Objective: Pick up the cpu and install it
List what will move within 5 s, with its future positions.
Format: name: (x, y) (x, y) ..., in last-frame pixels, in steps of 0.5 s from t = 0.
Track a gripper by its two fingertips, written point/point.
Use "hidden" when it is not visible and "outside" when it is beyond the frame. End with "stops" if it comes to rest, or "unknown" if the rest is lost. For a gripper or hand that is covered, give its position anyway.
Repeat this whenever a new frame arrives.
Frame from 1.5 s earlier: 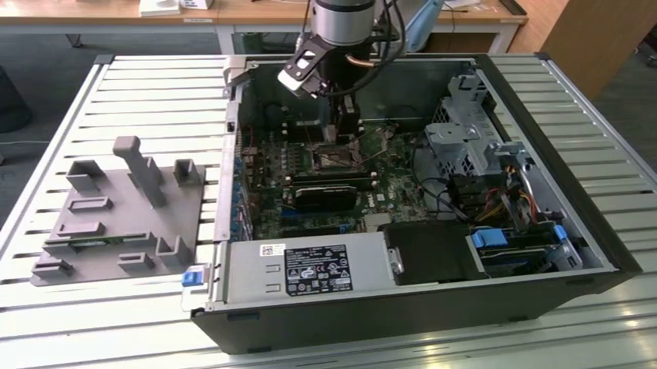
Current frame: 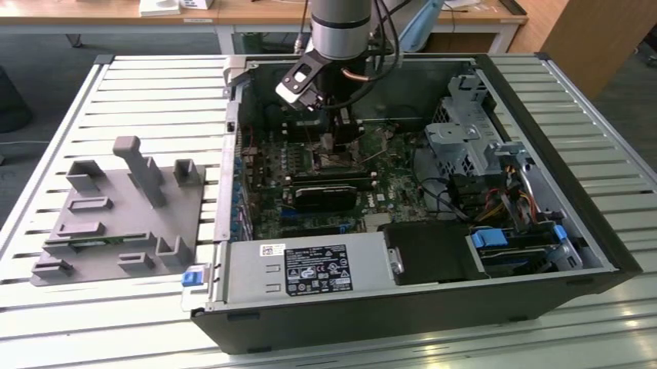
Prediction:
square silver CPU: (333, 141) (333, 144) (333, 146) (333, 148) (333, 151) stops
gripper: (338, 157)/(334, 140) (337, 160)/(333, 143) (337, 163)/(333, 146) (337, 164)/(333, 147) (337, 166)/(333, 149) stops

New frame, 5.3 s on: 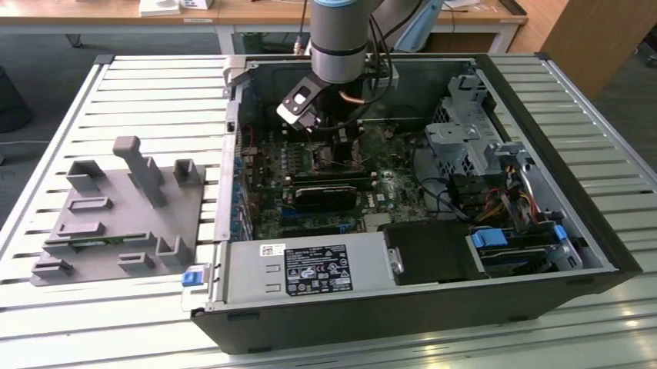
gripper: (337, 172)/(332, 152) (337, 171)/(332, 151) (337, 168)/(333, 149) (336, 163)/(334, 151) (335, 158)/(335, 156) (335, 156)/(335, 155) (335, 155)/(335, 155) (335, 154)/(335, 154) stops

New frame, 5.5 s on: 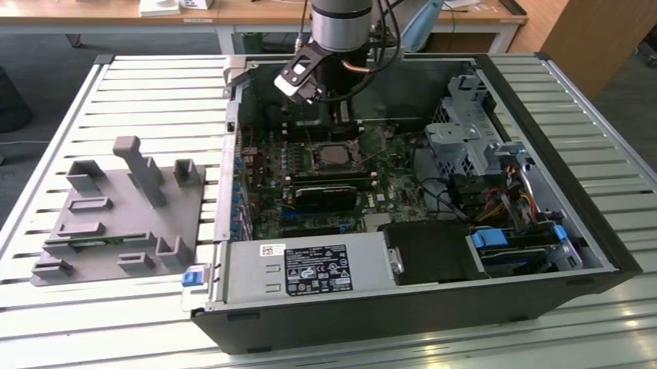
gripper: (336, 144)/(336, 144) (337, 135)/(337, 135) (338, 137)/(338, 136) (342, 138)/(342, 138) (356, 138)/(356, 137) (362, 138)/(362, 137) (367, 137)/(367, 136) (370, 136)/(370, 135) (374, 135)/(374, 135) (377, 135)/(377, 135) (381, 135)/(380, 135)

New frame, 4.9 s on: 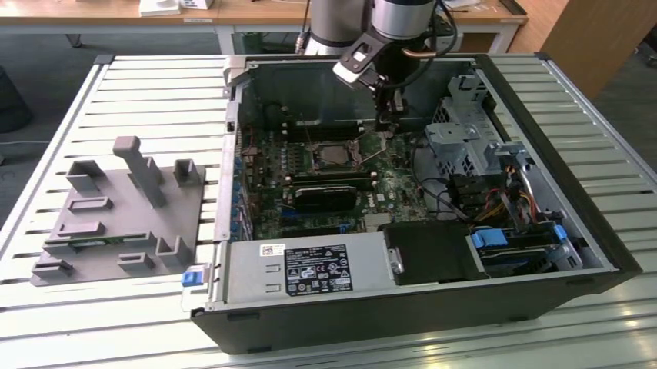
gripper: (380, 135)/(380, 135) (383, 136)/(383, 135) (385, 136)/(385, 135) (387, 136)/(387, 135) (390, 136)/(390, 136) (392, 136)/(392, 136) (393, 138)/(393, 138) (392, 141)/(392, 141) (391, 142)/(391, 141) (388, 140)/(388, 139) (383, 137)/(383, 137)

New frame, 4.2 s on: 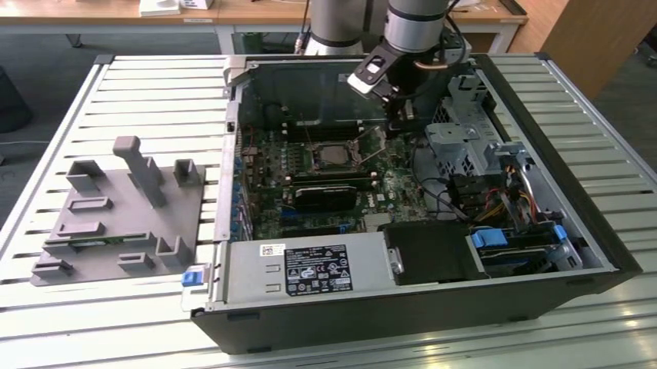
metal CPU socket retention plate: (368, 145) (363, 144) (359, 143) (354, 142) (350, 141) (337, 151) (334, 155) stops
gripper: (389, 142)/(389, 141) (386, 138)/(386, 138) (379, 138)/(379, 137) (370, 138)/(370, 138) (362, 139)/(362, 139) (356, 140)/(355, 139) (347, 141)/(347, 141) (344, 142)/(344, 142) (343, 143)/(342, 143) stops

